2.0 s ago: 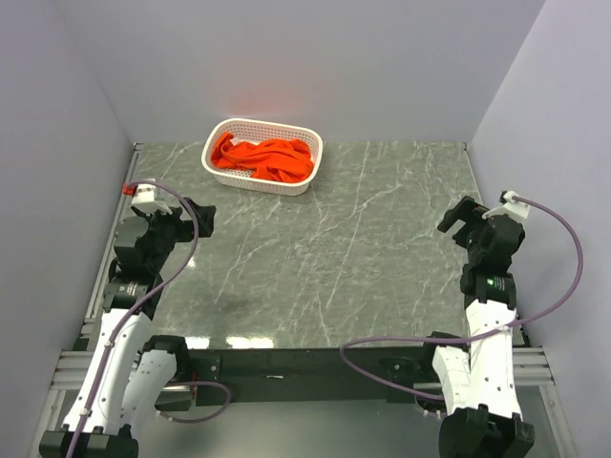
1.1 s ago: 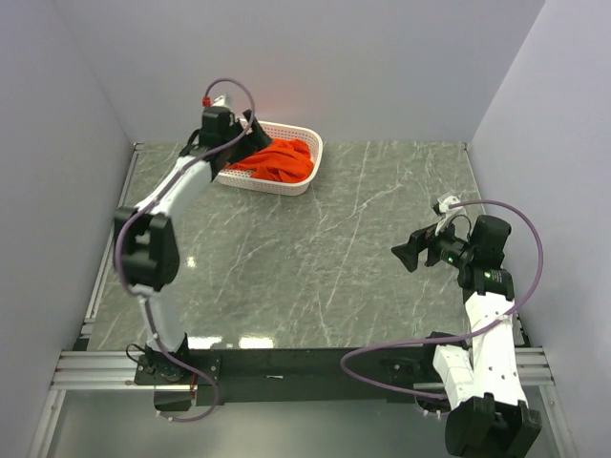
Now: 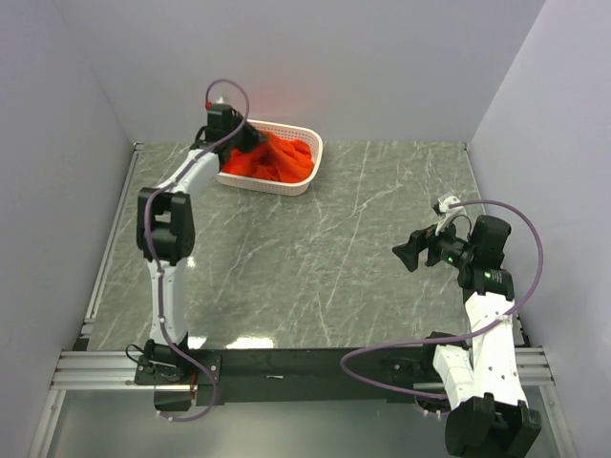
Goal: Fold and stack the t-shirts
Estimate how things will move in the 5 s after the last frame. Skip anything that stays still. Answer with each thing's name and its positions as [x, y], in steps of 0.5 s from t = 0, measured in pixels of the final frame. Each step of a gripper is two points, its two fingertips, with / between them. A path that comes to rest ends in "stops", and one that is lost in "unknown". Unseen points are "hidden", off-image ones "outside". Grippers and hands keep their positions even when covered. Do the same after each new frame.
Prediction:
orange t-shirt: [270, 157] [285, 129] [313, 176] [341, 224] [336, 244] [323, 249] stops
white perforated basket: [263, 157] [263, 157] [263, 157] [263, 157] [263, 157] [263, 157] [263, 157] [263, 158] [269, 160] [230, 187] [204, 187]
robot's left gripper: [269, 137]/[269, 137] [296, 73]/[296, 73] [336, 138]/[336, 138] [357, 189]/[357, 189] [350, 192]/[350, 192] [311, 179]/[339, 190] [259, 183]/[285, 183] [249, 190]/[262, 173] [248, 189]/[252, 184] [194, 206]/[194, 205] [151, 187]/[166, 177]

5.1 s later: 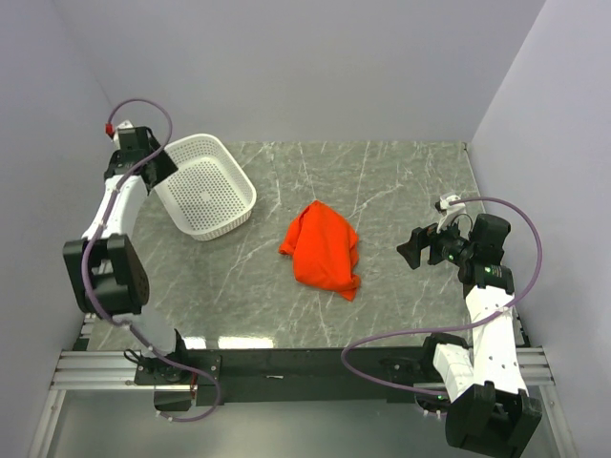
orange t-shirt: [323, 249] [323, 249] [323, 249] [323, 249] [323, 249] [323, 249] [323, 249] [323, 249] [332, 240] [343, 229] [339, 204]
white perforated basket: [201, 187] [201, 187] [195, 188] [172, 188] [149, 181] stops
robot's left gripper: [151, 182]/[170, 169] [230, 177]/[250, 163] [229, 186]/[240, 183] [209, 201]/[213, 201] [185, 191]/[192, 192] [166, 166]/[200, 164] [229, 240]/[250, 232] [259, 263]/[276, 253] [283, 250]/[295, 245] [287, 240]/[287, 240] [243, 182]/[243, 182]
robot's right gripper: [398, 246]/[423, 234] [398, 247]/[423, 234] [398, 247]/[423, 234] [398, 247]/[423, 235] [397, 248]/[421, 236] [392, 254]/[413, 239] [348, 264]/[361, 252] [340, 272]/[344, 269] [356, 261]/[356, 261] [375, 235]/[375, 235] [425, 177]/[425, 177]

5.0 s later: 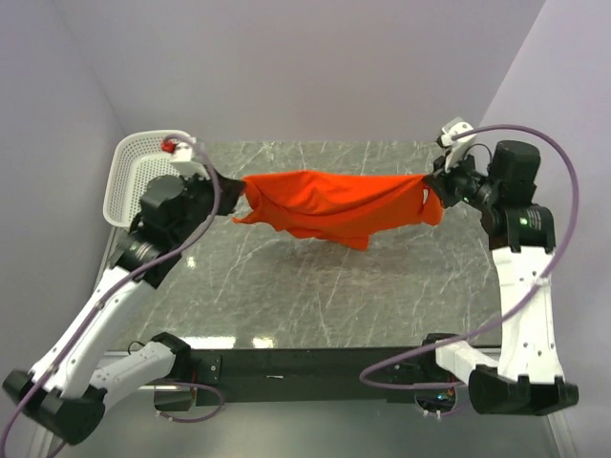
orange t-shirt: [339, 204] [349, 210] [347, 216] [344, 218] [344, 218] [344, 218] [345, 217] [340, 217] [338, 217] [336, 216] [328, 202]
robot's left gripper: [243, 182]/[243, 182] [233, 170]/[233, 170] [239, 195]/[252, 190] [245, 208]/[260, 202] [277, 249]/[290, 246] [282, 241]/[282, 241] [270, 194]/[270, 194] [261, 183]/[261, 183] [261, 185]/[261, 185] [253, 187]/[253, 187] [205, 138]/[205, 138]
robot's right gripper: [425, 177]/[425, 177] [436, 160]/[436, 160] [411, 166]/[416, 165] [386, 234]/[403, 218] [385, 245]/[400, 234] [396, 235]/[412, 230] [403, 210]/[419, 208] [395, 216]/[409, 211] [375, 220]/[388, 212] [389, 199]/[389, 199] [475, 128]/[475, 128]

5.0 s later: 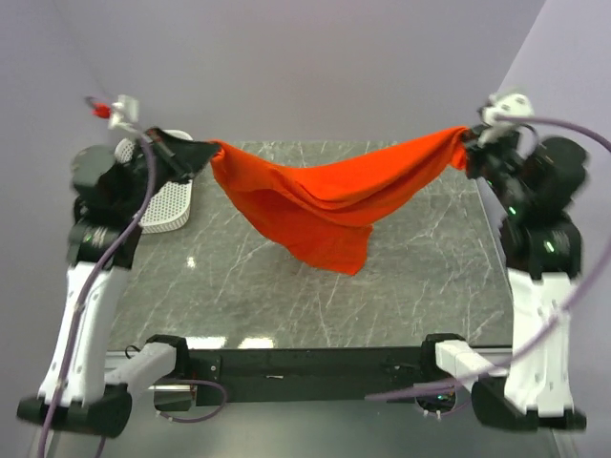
orange t-shirt: [329, 199] [313, 229] [304, 222] [332, 112] [347, 213] [334, 224] [333, 225] [333, 225] [330, 175] [341, 112] [327, 204]
robot's left gripper: [218, 143]/[218, 143] [137, 141]/[137, 141] [186, 114]/[186, 114] [192, 55]/[192, 55] [227, 164]/[227, 164] [247, 209]/[247, 209] [247, 220]/[247, 220] [246, 221]/[246, 221] [245, 173]/[245, 173] [217, 32]/[217, 32] [241, 250]/[241, 250]
robot's right gripper: [462, 129]/[462, 129] [512, 135]/[512, 135] [454, 142]/[454, 142] [468, 90]/[468, 90] [442, 138]/[443, 137] [393, 231]/[407, 218] [380, 305]/[384, 286] [382, 293]/[383, 289] [414, 184]/[414, 184] [499, 65]/[499, 65] [431, 247]/[431, 247]

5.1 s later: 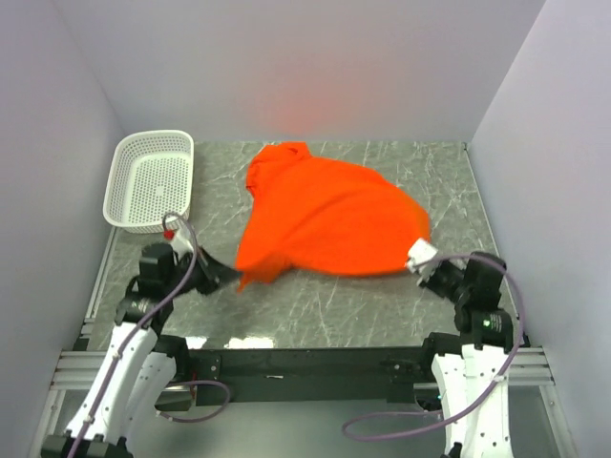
orange t-shirt: [326, 216] [326, 250] [329, 254] [330, 256] [330, 256] [330, 256] [318, 260] [318, 260] [320, 260] [329, 257] [333, 256]
robot's left gripper: [242, 272]/[242, 272] [244, 313]/[244, 313] [226, 309]/[245, 296] [229, 221]/[250, 211] [228, 214]/[245, 204] [212, 199]/[233, 190] [201, 225]/[223, 218] [200, 224]/[223, 218] [201, 224]/[223, 218] [201, 224]/[224, 218] [212, 224]/[233, 218]
robot's right gripper: [426, 264]/[426, 264] [431, 293]/[431, 293] [425, 301]/[444, 274] [403, 233]/[423, 226] [403, 214]/[421, 214] [404, 217]/[409, 217] [353, 253]/[360, 243] [363, 241]/[375, 233] [363, 250]/[365, 249] [419, 188]/[425, 186] [405, 203]/[428, 195]

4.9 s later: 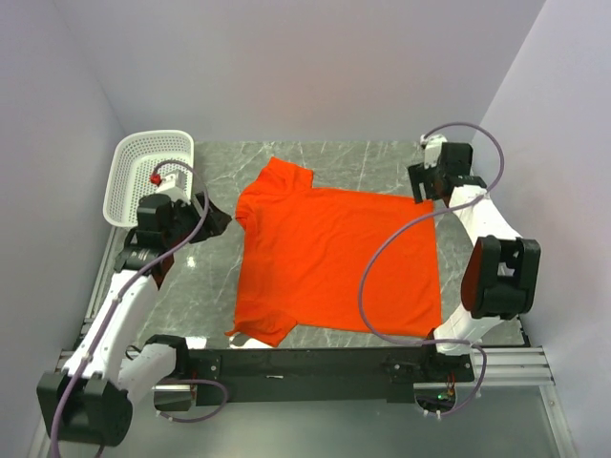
robot's left gripper: [208, 223]/[230, 217] [240, 179]/[255, 173] [257, 175]/[269, 171] [261, 180]/[261, 180] [240, 188]/[240, 188] [226, 190]/[239, 183] [237, 170]/[246, 164] [247, 170]/[253, 167] stops
robot's right gripper: [416, 195]/[442, 187] [380, 227]/[394, 219] [384, 222]/[398, 216] [390, 222]/[404, 218] [395, 222]/[410, 218] [396, 217]/[411, 214] [395, 214]/[410, 211] [395, 214]/[410, 211] [404, 202]/[418, 203] [404, 191]/[417, 194] [407, 192]/[415, 194]

